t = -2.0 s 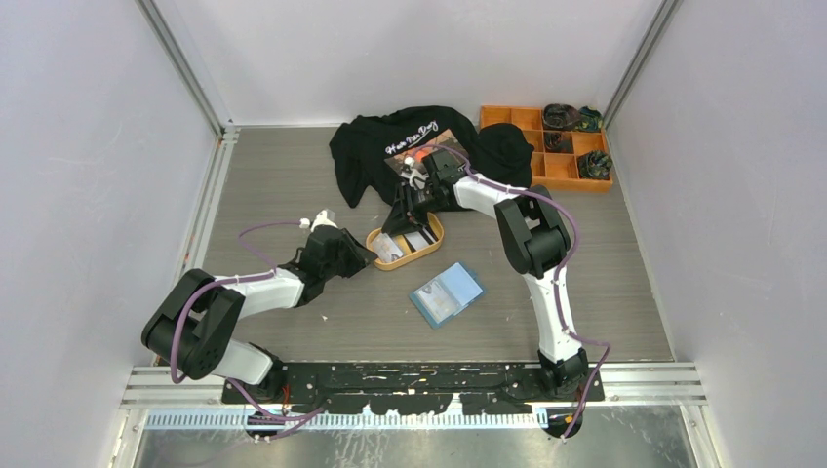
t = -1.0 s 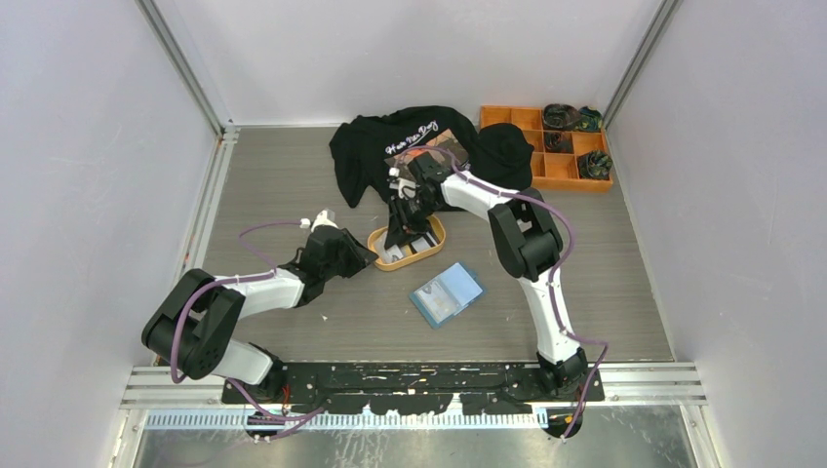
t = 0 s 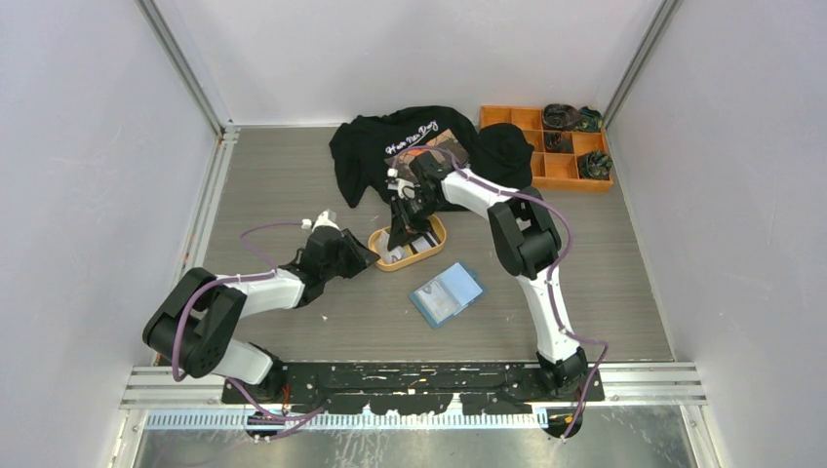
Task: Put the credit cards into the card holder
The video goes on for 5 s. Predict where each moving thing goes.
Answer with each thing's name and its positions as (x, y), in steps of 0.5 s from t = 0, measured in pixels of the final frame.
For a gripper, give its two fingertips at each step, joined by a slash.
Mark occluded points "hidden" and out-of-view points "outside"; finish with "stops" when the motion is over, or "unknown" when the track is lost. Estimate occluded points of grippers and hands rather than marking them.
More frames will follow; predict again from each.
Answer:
white card with black stripe: (404, 242) (404, 242) (404, 242) (404, 242) (406, 237) (411, 229) (417, 240) (418, 236) (411, 246) (414, 265) (420, 274)
robot's left gripper: (374, 259)/(378, 256) (374, 261)/(380, 257) (374, 261)/(380, 257) (374, 261)/(380, 257) (369, 264)/(381, 255) (366, 255)/(382, 245) (368, 264)/(382, 255) (407, 266)/(415, 269) (411, 255)/(413, 256) (412, 269)/(412, 270) (423, 284)/(424, 285)
robot's right gripper: (389, 249)/(392, 249) (394, 245)/(397, 246) (397, 244)/(398, 244) (401, 242)/(401, 242) (411, 232)/(412, 232) (418, 223)/(418, 224) (426, 235)/(426, 235) (428, 233)/(429, 233) (421, 243)/(421, 243) (431, 266)/(434, 252) (426, 278)/(427, 269)

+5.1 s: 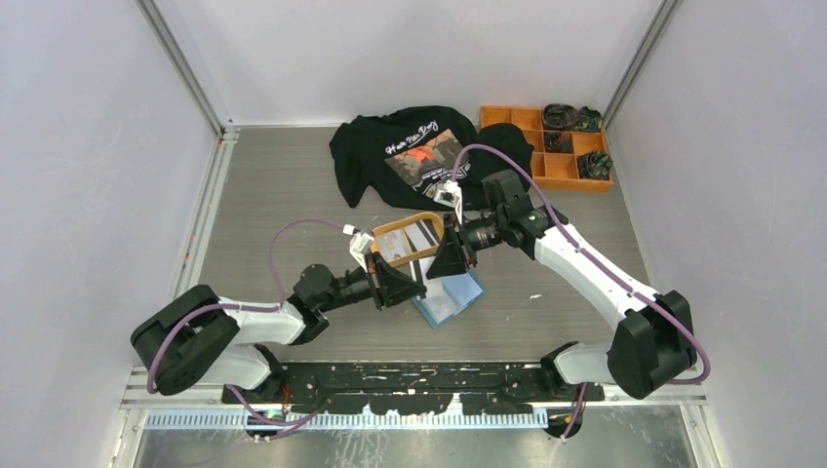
white card with black stripe: (423, 275) (430, 277) (446, 271) (457, 277) (456, 283) (453, 285) (452, 282) (452, 279) (451, 282) (449, 290) (449, 291)
robot's left gripper: (426, 286)/(426, 287) (425, 281)/(427, 286) (398, 292)/(404, 292) (400, 320)/(411, 317) (408, 312)/(421, 306) (411, 308)/(423, 301) stops
robot's right gripper: (426, 275)/(427, 270) (430, 269)/(430, 269) (446, 260)/(446, 260) (458, 270)/(458, 270) (456, 276)/(456, 276) (451, 280)/(451, 280) (452, 275)/(453, 275) (453, 273)/(453, 273) (452, 276)/(452, 276) (449, 285)/(449, 285) (447, 285)/(447, 285)

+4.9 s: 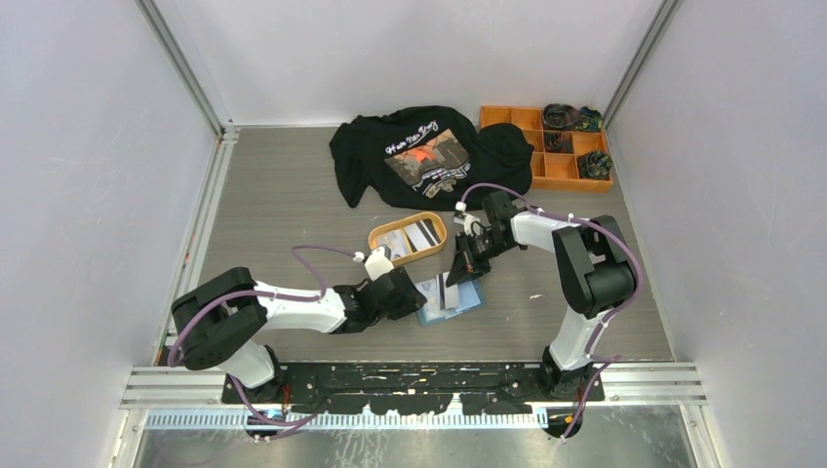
robot's left gripper: (413, 303)/(424, 298) (413, 302)/(422, 298) (414, 301)/(424, 298) (416, 301)/(425, 298) (418, 300)/(428, 296) (419, 300)/(429, 296) (405, 304)/(417, 301) (451, 307)/(462, 310) (469, 301)/(476, 303) (464, 302)/(471, 304) (452, 303)/(461, 305)

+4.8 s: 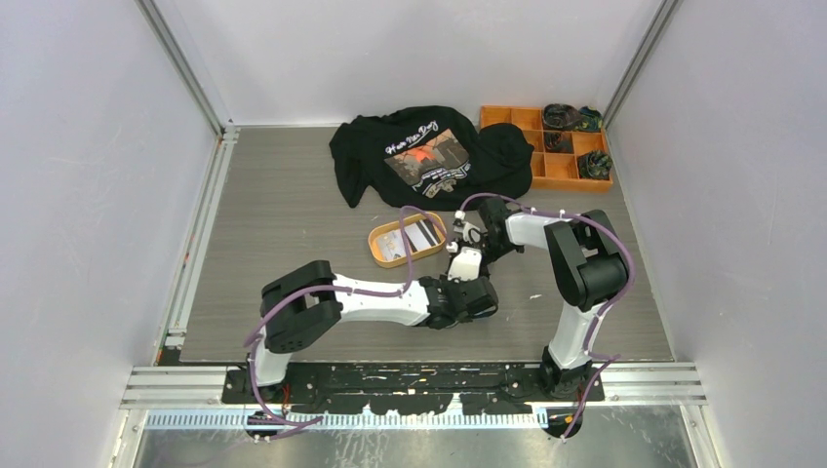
robot's left gripper: (456, 303)/(464, 305) (444, 304)/(453, 306) (450, 317)/(459, 321) (428, 311)/(445, 319) (400, 309)/(425, 316) (395, 312)/(420, 317) (395, 306)/(419, 311) (391, 303)/(414, 305) (388, 304)/(410, 304) (396, 286)/(414, 284) (412, 285)/(424, 281)
robot's right gripper: (444, 290)/(452, 293) (444, 287)/(457, 289) (454, 281)/(469, 281) (472, 280)/(480, 270) (482, 298)/(475, 269) (485, 312)/(474, 282) (482, 316)/(471, 288) (476, 309)/(470, 289) (468, 297)/(466, 290) (454, 297)/(454, 297) (454, 290)/(454, 289)

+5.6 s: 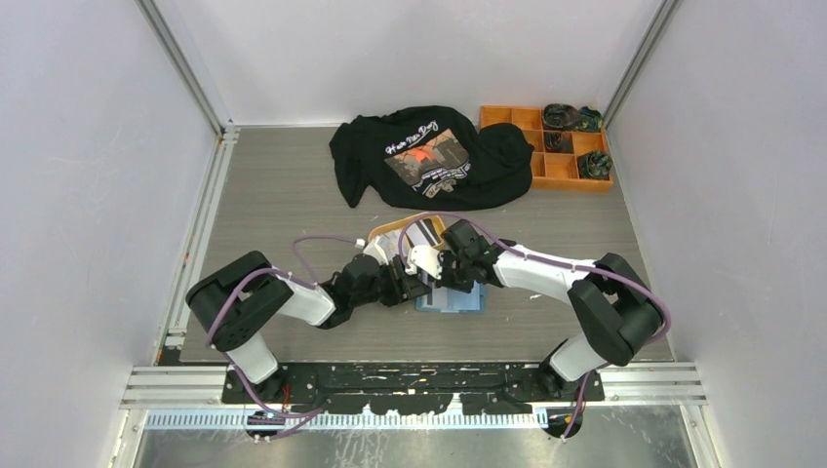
robot's right gripper: (448, 284)/(448, 283) (454, 279)/(455, 277) (451, 290)/(452, 288) (449, 292)/(450, 290) (446, 296)/(447, 294) (445, 297)/(446, 295) (446, 290)/(447, 288) (458, 281)/(459, 277) (461, 289)/(462, 286) (474, 271)/(476, 267) (484, 283)/(486, 280)

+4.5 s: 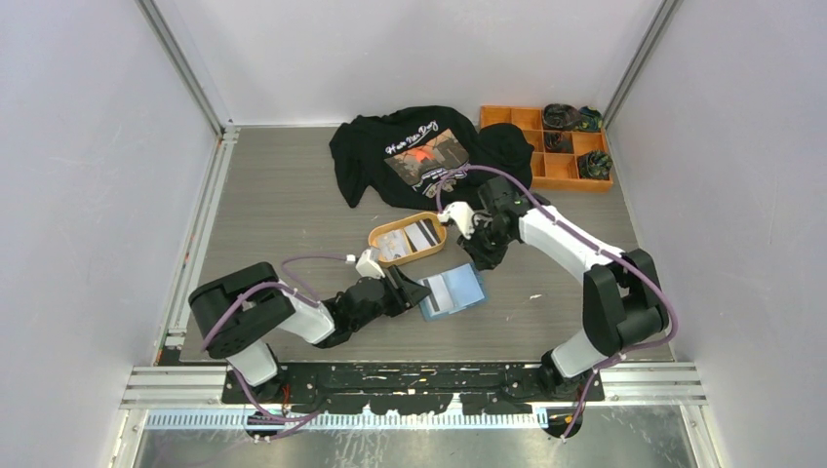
blue card holder: (452, 292) (454, 294) (456, 295) (456, 295) (456, 295) (451, 298) (448, 302) (442, 306) (449, 308) stops
robot's left gripper: (416, 295)/(429, 289) (420, 295)/(431, 289) (420, 298)/(431, 294) (416, 298)/(427, 295) (416, 298)/(427, 295) (416, 298)/(427, 295) (415, 298)/(427, 295) (413, 298)/(424, 295) (423, 304)/(434, 303) (445, 304)/(456, 305) (448, 304)/(459, 304)
robot's right gripper: (477, 269)/(479, 265) (483, 284)/(485, 280) (468, 293)/(470, 289) (483, 284)/(488, 267) (492, 301)/(489, 276) (484, 300)/(480, 283) (480, 293)/(480, 293) (475, 303)/(475, 303) (469, 304)/(469, 303) (467, 302)/(466, 301) (468, 305)/(465, 294)

